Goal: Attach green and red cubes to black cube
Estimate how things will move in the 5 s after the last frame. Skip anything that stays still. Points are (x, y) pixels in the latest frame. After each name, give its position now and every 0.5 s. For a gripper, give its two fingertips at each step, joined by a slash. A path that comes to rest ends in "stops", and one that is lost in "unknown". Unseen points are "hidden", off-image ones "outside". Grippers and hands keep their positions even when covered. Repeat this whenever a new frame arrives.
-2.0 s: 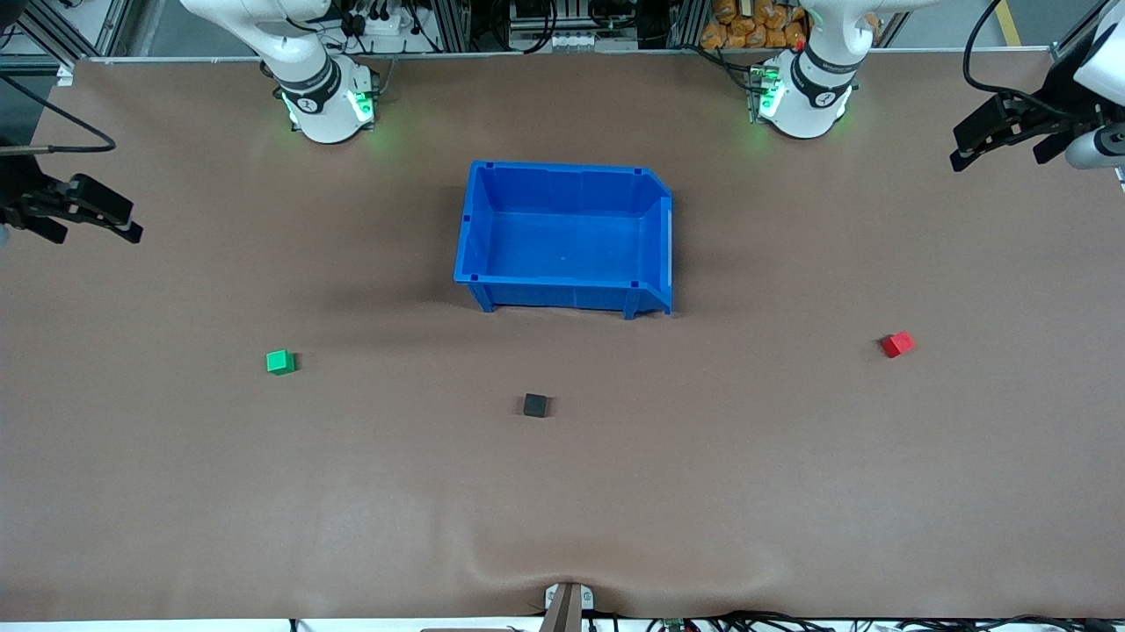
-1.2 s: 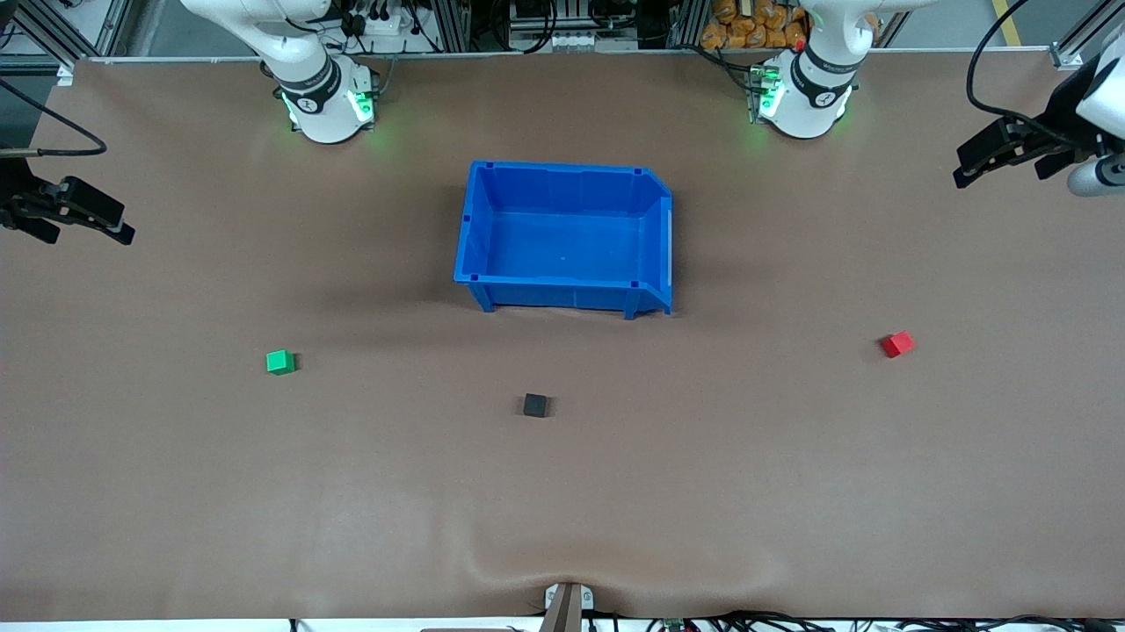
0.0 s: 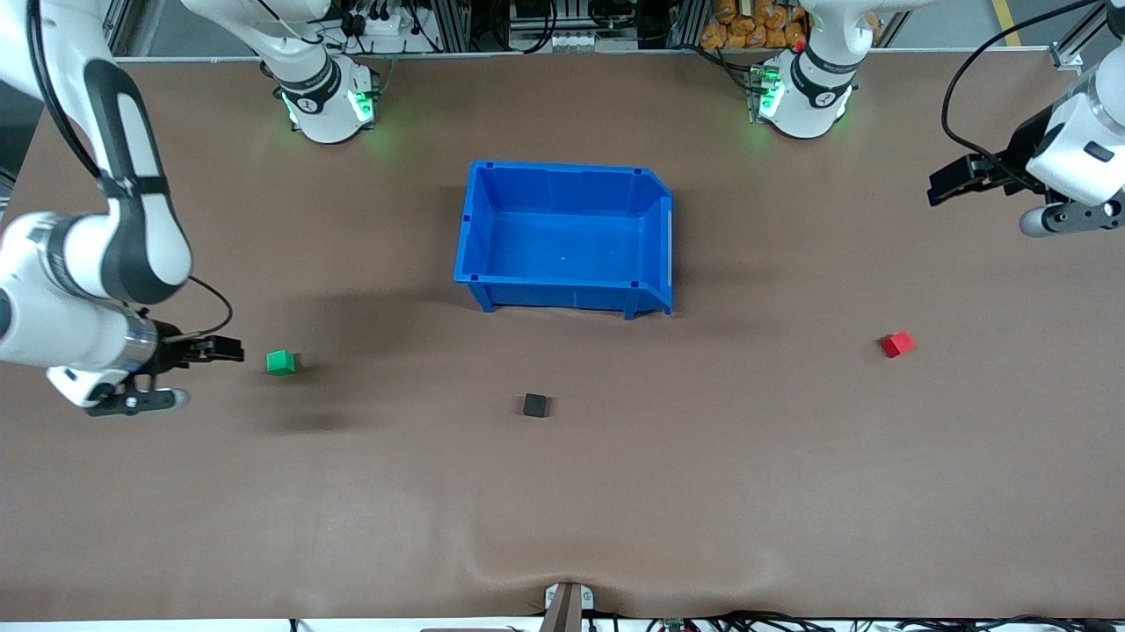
green cube: (279, 362) (279, 362) (279, 362) (279, 362) (281, 365) (296, 388) (355, 406) hidden hidden hidden hidden
robot's left gripper: (939, 202)/(1010, 192) (941, 221)/(1007, 208) (930, 232)/(991, 218) (916, 258)/(969, 242) (905, 299)/(952, 283) (899, 323)/(944, 306) (908, 337)/(949, 317) (905, 356)/(945, 337) (899, 361)/(932, 345) stops
robot's right gripper: (189, 362)/(239, 355) (243, 368)/(288, 356) (262, 361)/(304, 348) (261, 364)/(303, 352) (274, 364)/(293, 358) (274, 398)/(291, 385) (370, 418)/(381, 399) (449, 420)/(457, 401) (486, 413)/(491, 394) (503, 414)/(507, 395) (513, 420)/(517, 398)

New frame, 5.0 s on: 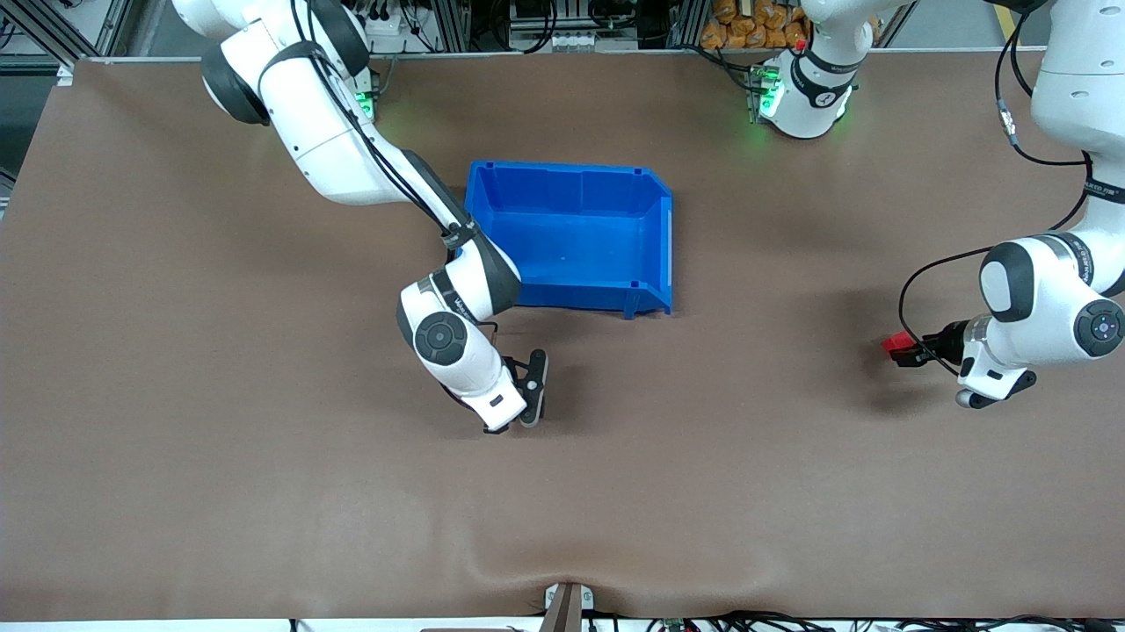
red cube: (898, 344) (898, 344) (898, 344) (898, 344) (898, 344) (892, 347) (858, 364) (824, 381) (749, 396) (669, 411) (594, 425)
robot's left gripper: (898, 357)/(930, 344) (898, 357)/(928, 345) (897, 358)/(925, 346) (895, 358)/(922, 346) (897, 356)/(916, 348) (900, 358)/(916, 350) (890, 381)/(905, 371) (830, 395)/(841, 380) (751, 407)/(757, 388) (663, 410)/(666, 389) (600, 434)/(600, 414)
robot's right gripper: (511, 418)/(515, 398) (516, 436)/(525, 391) (486, 428)/(501, 380) (379, 450)/(410, 398) (247, 439)/(294, 387) (125, 389)/(186, 344) (29, 334)/(99, 304) (13, 284)/(85, 275) (28, 269)/(95, 271) (24, 246)/(91, 249) (7, 224)/(76, 227)

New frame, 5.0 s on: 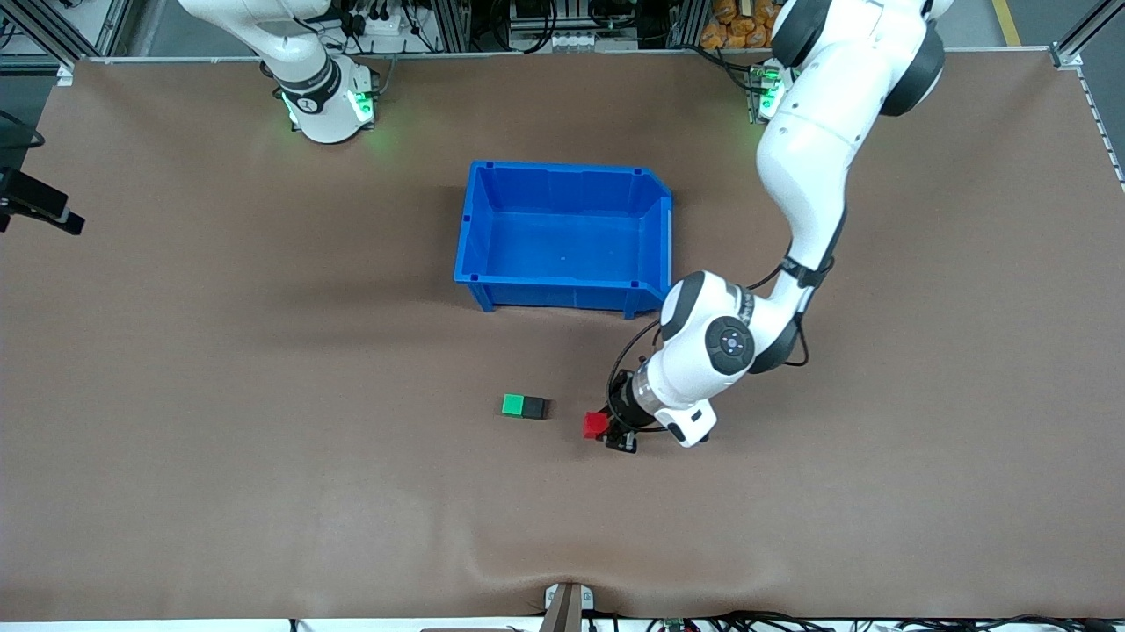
red cube: (596, 425) (573, 421) (562, 411) (554, 404) (547, 396) stops
robot's left gripper: (603, 432)/(603, 412) (579, 429)/(580, 409) (567, 418)/(568, 398) (557, 410)/(559, 391) (548, 401)/(552, 378) (557, 416)/(564, 369) (619, 401)/(638, 349) (722, 351)/(754, 299) (851, 297)/(901, 260) (887, 249)/(948, 223) (889, 225)/(956, 212)
robot's right gripper: (10, 225)/(79, 228) (1, 222)/(70, 226) (7, 219)/(76, 223) (4, 219)/(74, 223) (5, 219)/(76, 223) (4, 219)/(74, 223) (9, 219)/(80, 224) (21, 219)/(92, 222) (37, 219)/(108, 220) stops

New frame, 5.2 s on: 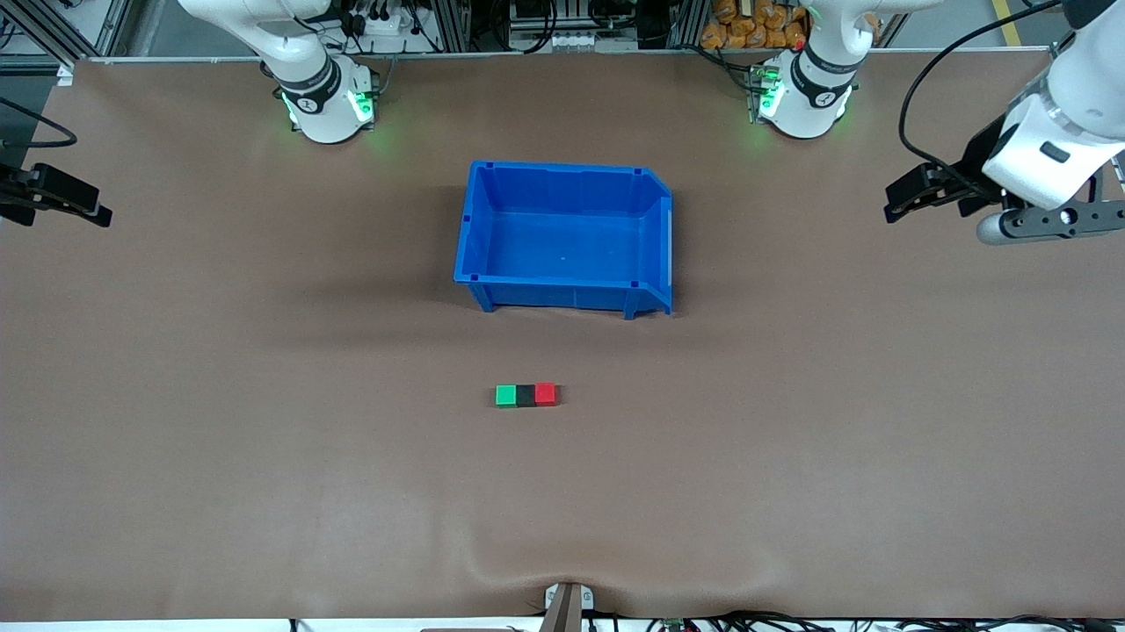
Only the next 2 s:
robot's left gripper: (896, 220)/(966, 212) (935, 221)/(1012, 221) (946, 203)/(1024, 202) (941, 169)/(1019, 167) (967, 181)/(1044, 176)

